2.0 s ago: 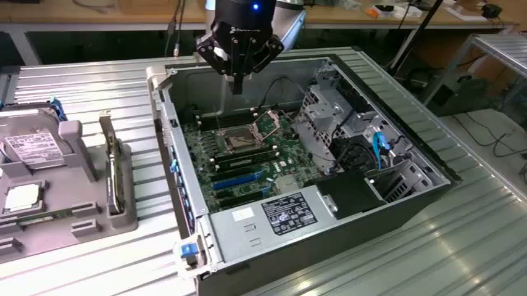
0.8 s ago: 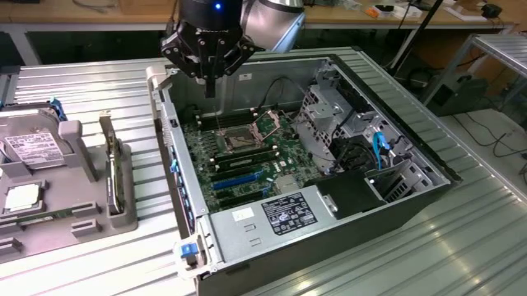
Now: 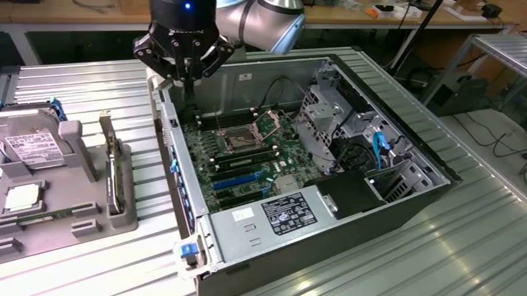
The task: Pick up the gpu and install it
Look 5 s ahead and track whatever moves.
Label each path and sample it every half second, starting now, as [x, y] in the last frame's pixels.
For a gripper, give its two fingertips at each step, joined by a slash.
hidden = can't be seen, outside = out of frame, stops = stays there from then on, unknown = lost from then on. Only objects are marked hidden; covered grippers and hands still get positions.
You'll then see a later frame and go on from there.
gripper: [187, 95]/[187, 95] [175, 96]/[175, 96] [163, 98]/[162, 98] [145, 100]/[144, 100] [124, 102]/[124, 102] [104, 104]/[104, 104] [89, 104]/[89, 104] [88, 104]/[88, 104] [88, 104]/[88, 104] [89, 105]/[88, 105] [91, 111]/[90, 111]

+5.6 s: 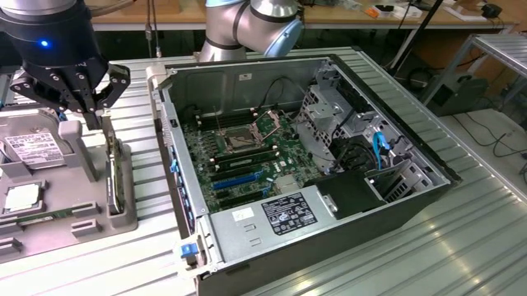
graphics card: [114, 169] [114, 169] [114, 169] [114, 169] [114, 169] [114, 169] [112, 168] [111, 167] [109, 165] [108, 163] [105, 160]
gripper: [96, 125]/[96, 125] [97, 127]/[97, 127] [109, 125]/[84, 128] [114, 141]/[91, 144] [118, 154]/[96, 157] [121, 166]/[99, 169] [123, 175]/[102, 178] [118, 176]/[107, 178] [117, 173]/[106, 175] [112, 162]/[101, 164] [111, 159]/[99, 160]

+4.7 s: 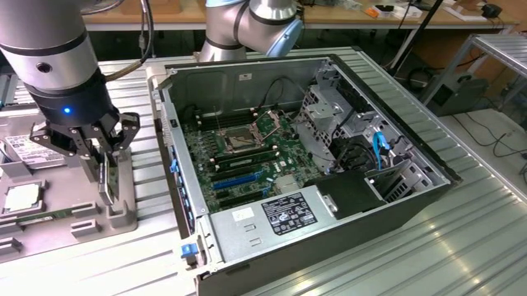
graphics card: [107, 163] [104, 157] [101, 152] [98, 147] [94, 137] [88, 123] [83, 110] [77, 96] [88, 92] [105, 90] [121, 88]
gripper: [112, 162]/[101, 164] [109, 154]/[97, 156] [107, 148]/[94, 150] [103, 139]/[90, 141] [101, 133]/[87, 135] [94, 115]/[79, 117] [87, 97]/[71, 98] [81, 81]/[64, 82] [95, 80]/[79, 81] [110, 78]/[95, 79] [126, 77]/[111, 78]

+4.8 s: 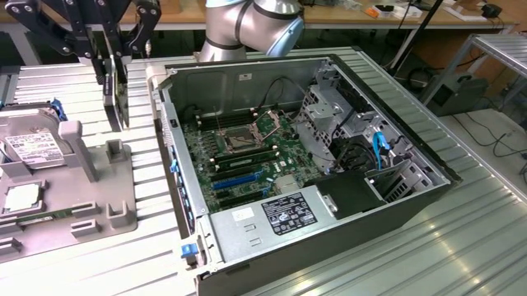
graphics card: [115, 89] [130, 87] [151, 85] [170, 83] [188, 81] [204, 80] [220, 79] [243, 77] [253, 76] [259, 75] [259, 75]
gripper: [121, 77]/[106, 78] [136, 76]/[122, 77] [156, 74]/[142, 75] [174, 73]/[161, 73] [192, 71]/[179, 72] [207, 70]/[195, 70] [225, 68]/[213, 69] [246, 66]/[235, 67] [263, 65]/[253, 65] stops

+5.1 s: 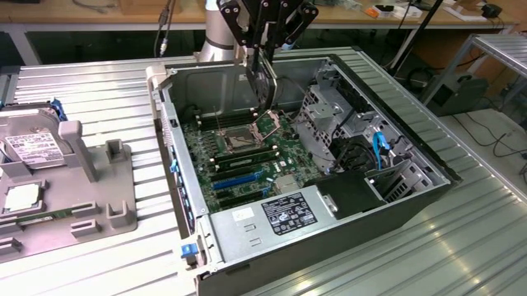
graphics card: [259, 75] [259, 75] [259, 75] [259, 74] [259, 73] [256, 72] [254, 69] [250, 67] [247, 66] stops

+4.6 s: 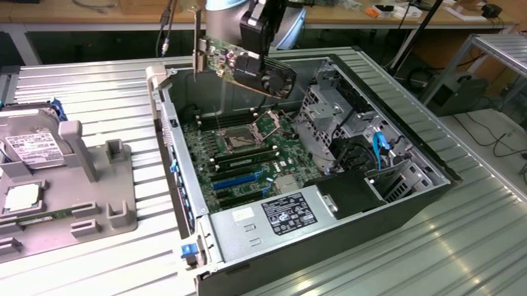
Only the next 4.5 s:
graphics card: [245, 66] [243, 67] [241, 69] [241, 70] [240, 73] [240, 75] [244, 79] [249, 83] [253, 87] [258, 91]
gripper: [257, 61]/[254, 67] [256, 61]/[254, 67] [255, 61]/[255, 68] [254, 61]/[256, 68] [253, 62]/[257, 68] [252, 62]/[257, 69] [264, 67]/[269, 73] [274, 67]/[278, 73] [272, 72]/[277, 79] [271, 77]/[275, 84]

